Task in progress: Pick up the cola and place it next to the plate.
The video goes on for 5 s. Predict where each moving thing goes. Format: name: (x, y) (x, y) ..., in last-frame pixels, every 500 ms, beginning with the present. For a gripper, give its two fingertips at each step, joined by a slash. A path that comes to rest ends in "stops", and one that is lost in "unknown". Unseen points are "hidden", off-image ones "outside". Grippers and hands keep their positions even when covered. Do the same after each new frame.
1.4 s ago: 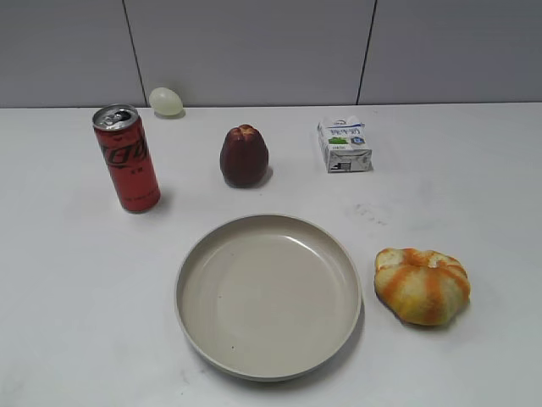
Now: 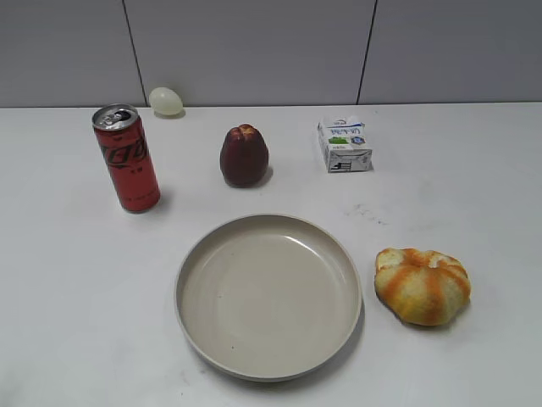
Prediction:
red cola can: (126, 159) (126, 159) (126, 159) (124, 157) (111, 146) (101, 154) (108, 229) (130, 267) (130, 272) (130, 276) (130, 278)
black robot gripper: outside outside (96, 82)/(82, 71) (133, 116)/(115, 104) (123, 115)/(102, 101) (115, 131)/(92, 114) (123, 208)/(100, 188) (141, 254)/(119, 233) outside outside outside

